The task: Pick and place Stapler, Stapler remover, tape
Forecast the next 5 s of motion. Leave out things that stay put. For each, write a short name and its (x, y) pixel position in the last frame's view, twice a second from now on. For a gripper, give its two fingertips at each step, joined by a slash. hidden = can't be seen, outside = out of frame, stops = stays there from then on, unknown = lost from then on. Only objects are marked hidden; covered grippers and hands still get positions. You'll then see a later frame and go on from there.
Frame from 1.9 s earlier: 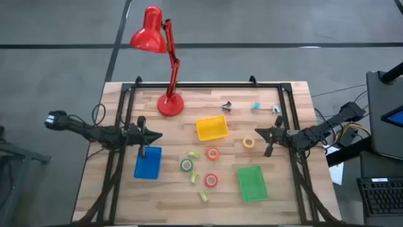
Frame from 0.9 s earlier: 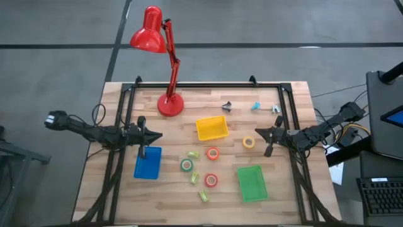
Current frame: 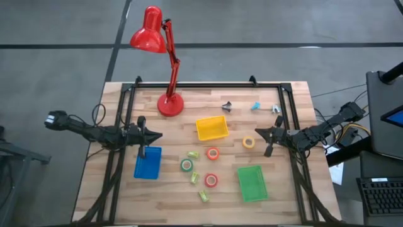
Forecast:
yellow tape roll: (249, 143) (249, 143) (249, 143) (249, 143) (249, 143) (249, 143) (249, 143) (249, 143) (249, 143) (249, 147) (248, 158)
robot's right gripper: (255, 130)/(255, 130) (256, 128)/(256, 128) (257, 126)/(257, 126) (255, 128)/(255, 128) (251, 133)/(253, 129) (252, 134)/(257, 130) (250, 139)/(255, 136) (251, 141)/(256, 138) (250, 142)/(254, 140) (251, 142)/(252, 141) (248, 140)/(248, 140)

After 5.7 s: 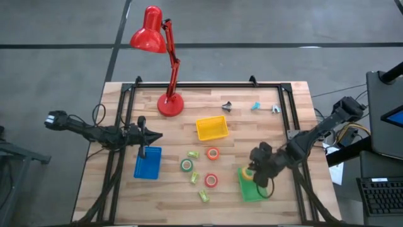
yellow tape roll: (248, 173) (250, 182) (252, 189) stops
robot's right gripper: (249, 169)/(249, 168) (252, 182)/(253, 181) (253, 186)/(254, 185) (254, 184)/(254, 183) (254, 184)/(255, 181) (250, 180)/(252, 175) (249, 141)/(252, 138) (250, 120)/(252, 120) (256, 112)/(258, 112) (259, 110)/(260, 111) (257, 107)/(258, 108)

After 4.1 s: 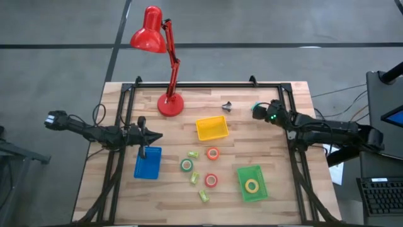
blue staple remover: (256, 106) hidden hidden hidden hidden (250, 106) (243, 107) (229, 113) (221, 119) (219, 122) (216, 126)
robot's right gripper: (256, 110)/(258, 111) (259, 109)/(261, 110) (257, 107)/(258, 108) (258, 104)/(259, 105) (258, 106)/(259, 106) (256, 105)/(256, 105) (246, 105)/(246, 105) (231, 115)/(231, 115) (216, 122)/(216, 122) (215, 126)/(215, 126) (216, 127)/(216, 127)

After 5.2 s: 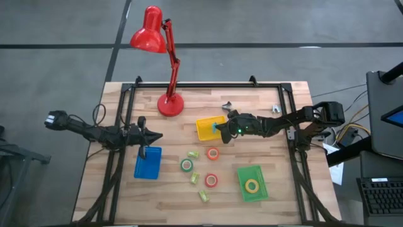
light blue and silver staple remover: (276, 109) (276, 109) hidden hidden hidden hidden hidden hidden hidden hidden (235, 110)
robot's right gripper: (216, 127)/(216, 127) (216, 126)/(217, 123) (230, 114)/(232, 112) (255, 114)/(257, 114) (268, 113)/(271, 112) (272, 112)/(274, 112) (270, 110)/(274, 109) (270, 110)/(275, 109) (271, 109)/(273, 109) (272, 110)/(272, 110) (249, 112)/(249, 112)

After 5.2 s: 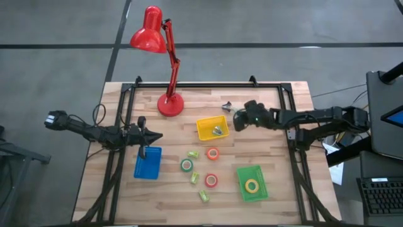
light blue and silver staple remover: (235, 110) (225, 116) (215, 122) (210, 125) (210, 125) (209, 132) stops
robot's right gripper: (237, 114)/(237, 114) (222, 122)/(222, 122) (214, 125)/(214, 125) (213, 127)/(213, 127) (214, 127)/(214, 127) (214, 129)/(215, 127) (215, 116)/(218, 111) (226, 107)/(227, 103) (228, 111)/(229, 108) stops

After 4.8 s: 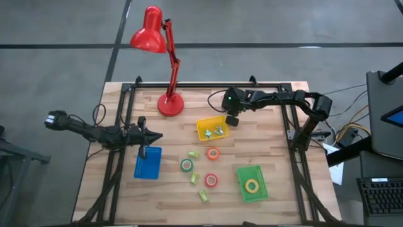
robot's right gripper: (227, 111)/(228, 109) (228, 112)/(228, 110) (228, 111)/(228, 111) (228, 105)/(228, 105) (217, 120)/(217, 120) (215, 127)/(215, 127) (214, 137)/(215, 133) (214, 153)/(214, 148) (214, 161)/(213, 153) (214, 161)/(213, 155) (214, 160)/(214, 157)

